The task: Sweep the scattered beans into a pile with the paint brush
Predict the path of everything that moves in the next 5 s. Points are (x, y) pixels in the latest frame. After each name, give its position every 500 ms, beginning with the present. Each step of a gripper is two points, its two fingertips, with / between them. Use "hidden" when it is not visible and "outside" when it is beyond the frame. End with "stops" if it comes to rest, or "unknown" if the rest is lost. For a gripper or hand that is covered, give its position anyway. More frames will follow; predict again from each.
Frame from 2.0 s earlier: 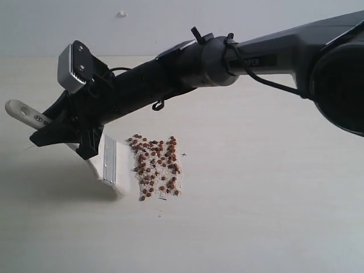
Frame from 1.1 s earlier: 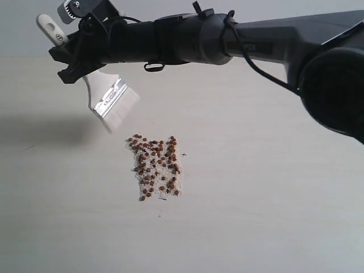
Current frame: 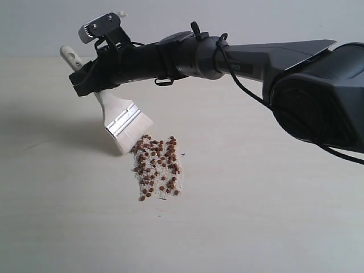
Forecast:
white paint brush: (113, 107) (121, 118) (115, 101) (127, 85) (179, 94) (235, 125) (245, 154) (237, 152) (231, 140) (262, 124) (231, 133)
robot's right gripper: (72, 79)/(83, 73) (78, 93)/(88, 87) (65, 60)/(76, 53) (81, 56)/(93, 50) (134, 57)/(148, 47) (186, 78)/(202, 66) (192, 100)/(208, 92) (205, 79)/(221, 71) (185, 81)/(201, 73) (220, 82)/(236, 72) (181, 93)/(195, 82)

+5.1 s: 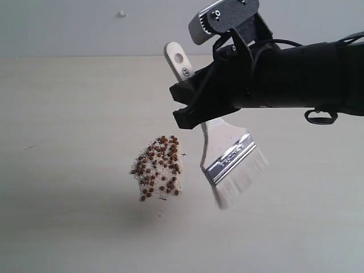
white paint brush: (220, 136) (200, 155) (219, 156) (236, 135) (227, 129) (210, 144) (193, 158) (172, 154) (164, 138) (161, 138) (149, 159)
robot's right gripper: (173, 95)/(187, 84) (142, 109)/(156, 99) (171, 115)/(186, 109) (199, 77)/(216, 73) (189, 75)/(207, 72) (184, 97)/(201, 92) (170, 119)/(185, 111) (142, 112)/(157, 105) (134, 93)/(150, 88) (140, 77)/(157, 75) (128, 98)/(148, 97)

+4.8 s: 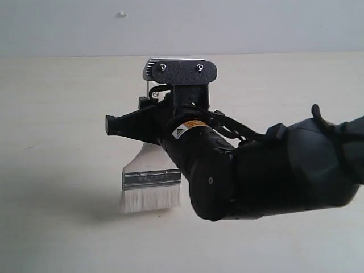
white paint brush: (152, 157) (143, 162) (154, 150) (167, 128) (182, 100) (188, 85) (181, 89) (175, 94) (171, 96) (170, 98) (184, 86)
robot's right gripper: (141, 102)/(160, 102) (128, 110)/(147, 108) (141, 101)/(160, 98) (141, 89)/(160, 87) (163, 40)/(183, 40) (188, 37)/(205, 38) (163, 37)/(179, 37) (160, 45)/(176, 44) (155, 62)/(170, 60) (155, 56)/(170, 55) (179, 36)/(195, 36)

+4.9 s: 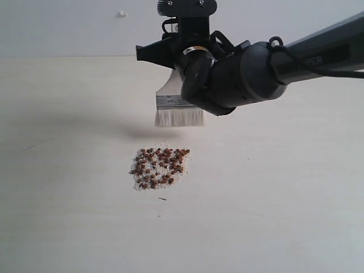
white paint brush: (180, 83) (203, 98) (215, 107) (254, 96) (311, 79) (313, 83) (275, 112) (256, 158) (243, 172) (236, 174) (235, 175)
robot's right gripper: (169, 38)/(185, 38) (203, 50)/(219, 53) (225, 60)/(240, 65) (242, 45)/(260, 43) (273, 42)/(290, 34) (286, 50)/(303, 41) (271, 50)/(289, 53) (237, 107)/(252, 111) (225, 127)/(239, 131) (220, 127)/(242, 133) (268, 91)/(269, 91)

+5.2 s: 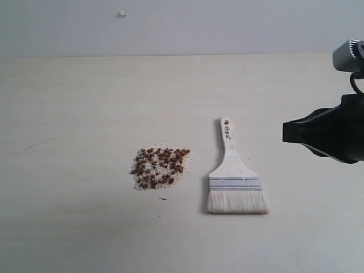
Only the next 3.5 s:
robot's right gripper: (286, 128)/(287, 128) (292, 118)/(292, 118) (297, 112)/(297, 112) outside outside outside stops

